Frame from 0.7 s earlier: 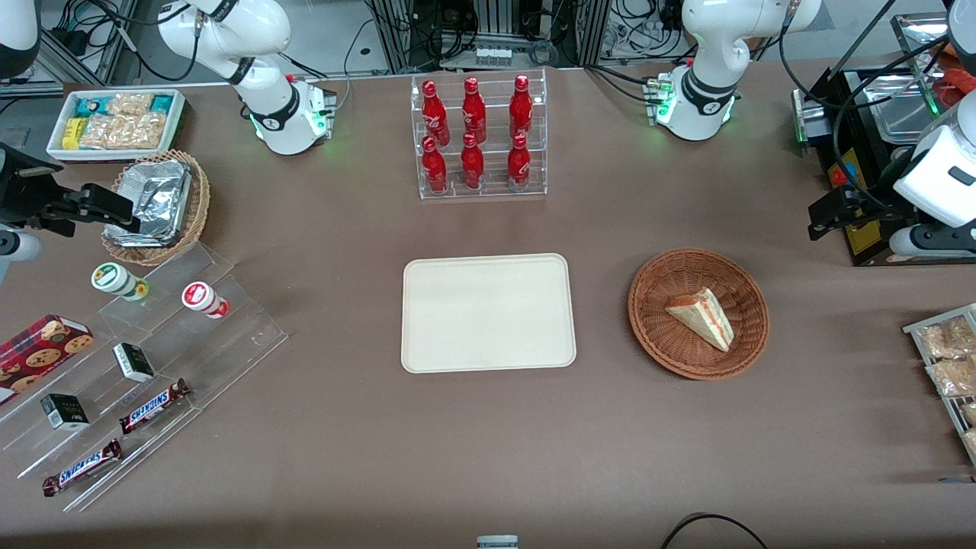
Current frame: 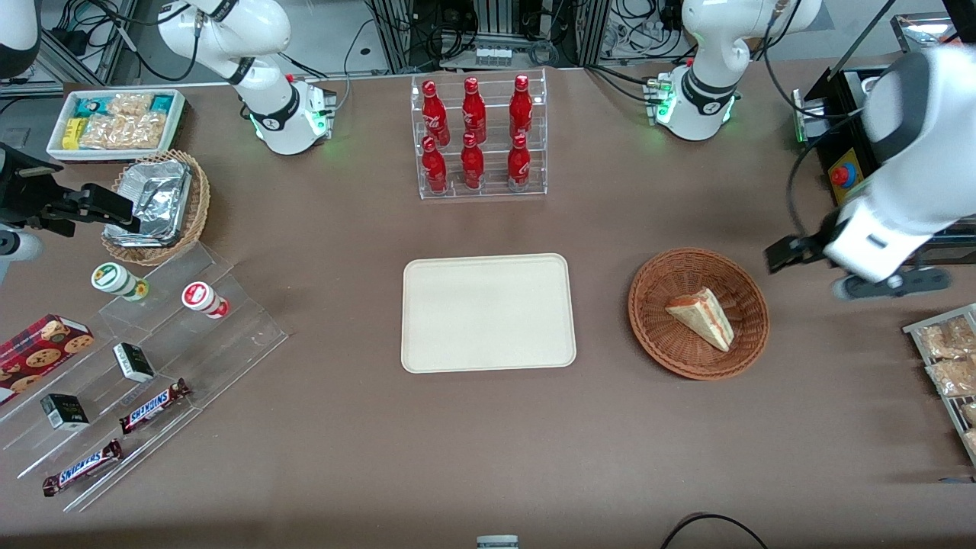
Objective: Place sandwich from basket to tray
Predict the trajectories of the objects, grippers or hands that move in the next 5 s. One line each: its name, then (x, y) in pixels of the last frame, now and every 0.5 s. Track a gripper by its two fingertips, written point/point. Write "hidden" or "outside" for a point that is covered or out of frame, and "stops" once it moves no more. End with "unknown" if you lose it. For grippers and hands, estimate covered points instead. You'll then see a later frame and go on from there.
triangular sandwich: (703, 317) (703, 317) (703, 317) (703, 317) (659, 317) (595, 313) (508, 299) (480, 300) stops
gripper: (772, 268)/(827, 262) (709, 307)/(743, 283) (694, 313)/(723, 288) (691, 312)/(708, 298) (703, 314)/(711, 308) (586, 284)/(594, 282) (494, 268)/(501, 268) (480, 282)/(486, 282) (467, 284)/(492, 285) (477, 292)/(524, 283) (618, 312)/(668, 288)

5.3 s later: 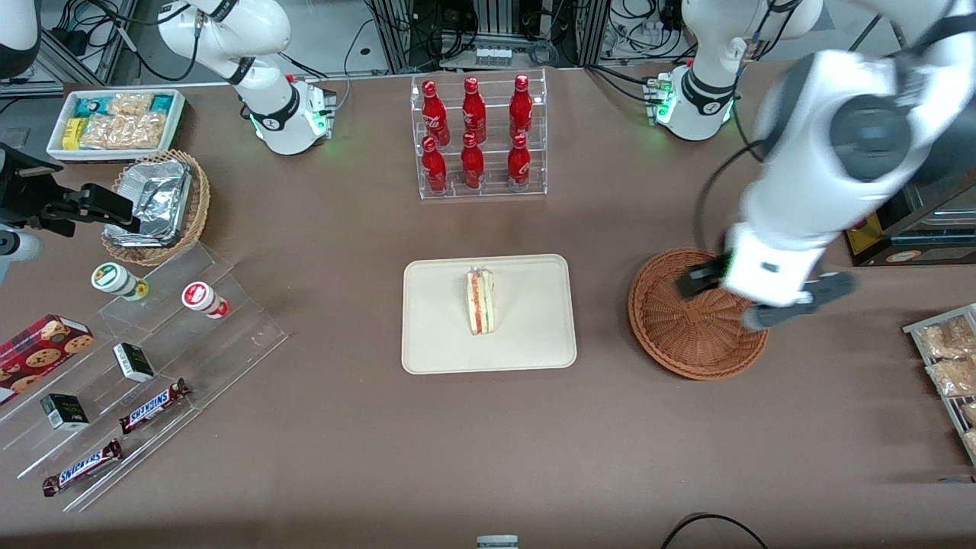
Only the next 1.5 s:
gripper: (692, 293)/(745, 272) (793, 236)/(853, 228) (825, 208)/(889, 209) (824, 211)/(891, 213)

